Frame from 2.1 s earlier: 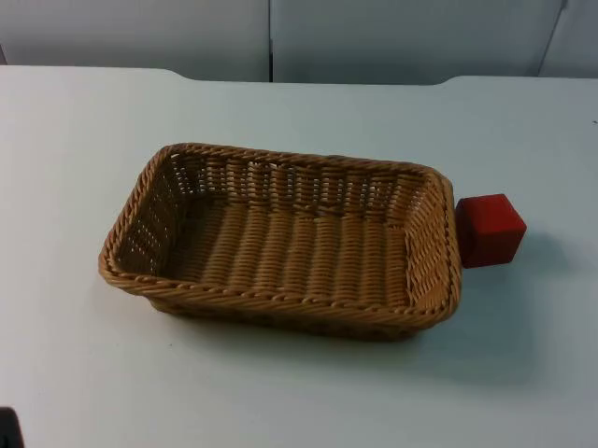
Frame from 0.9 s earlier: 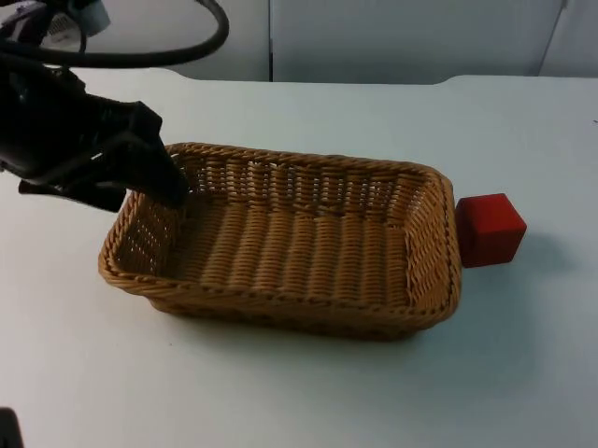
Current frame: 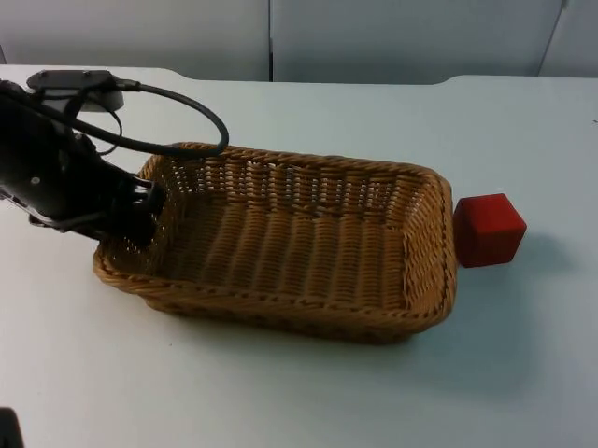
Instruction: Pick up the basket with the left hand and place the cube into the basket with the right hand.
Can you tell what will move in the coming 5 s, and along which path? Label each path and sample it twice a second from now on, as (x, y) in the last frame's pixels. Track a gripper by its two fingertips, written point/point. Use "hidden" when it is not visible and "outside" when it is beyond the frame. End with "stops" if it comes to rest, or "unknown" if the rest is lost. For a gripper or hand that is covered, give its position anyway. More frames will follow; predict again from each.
brown wicker basket: (278, 243) (261, 221) (229, 114) (223, 126) (223, 134) stops
left gripper: (145, 242)/(117, 239) (133, 207)/(112, 202) (85, 100)/(64, 98) (79, 118)/(58, 116) (79, 127)/(59, 124) stops

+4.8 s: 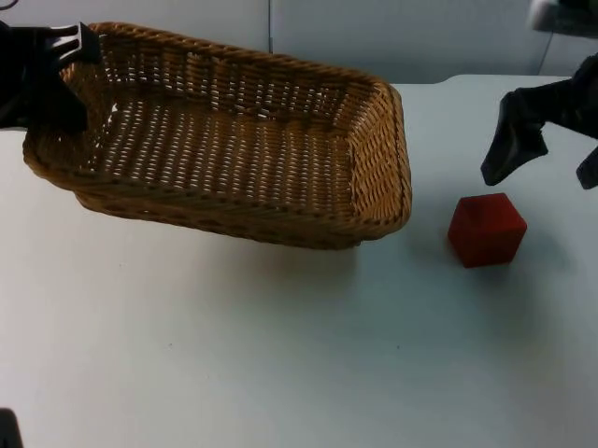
brown wicker basket: (223, 135) (223, 135) (223, 135) (223, 135) (223, 135) (218, 147) (218, 145) (211, 138) (212, 133) (269, 191) (264, 219)
red cube: (487, 230) (487, 230) (418, 152) (350, 75) (305, 82) (310, 177) (318, 178) (310, 173) (314, 169) (368, 209) (359, 235)
left gripper: (79, 128)/(59, 125) (79, 128)/(59, 125) (79, 128)/(59, 125) (79, 128)/(59, 125) (79, 128)/(59, 125) (79, 131)/(58, 127) (78, 130)/(57, 126) (73, 125)/(52, 121) (74, 121)/(53, 119) (135, 184)/(112, 181) (153, 168)/(93, 179)
right gripper: (489, 180)/(583, 184) (449, 232)/(540, 229) (386, 153)/(466, 148) (322, 74)/(392, 66) (278, 83)/(340, 72) (259, 123)/(344, 124) outside outside outside outside outside

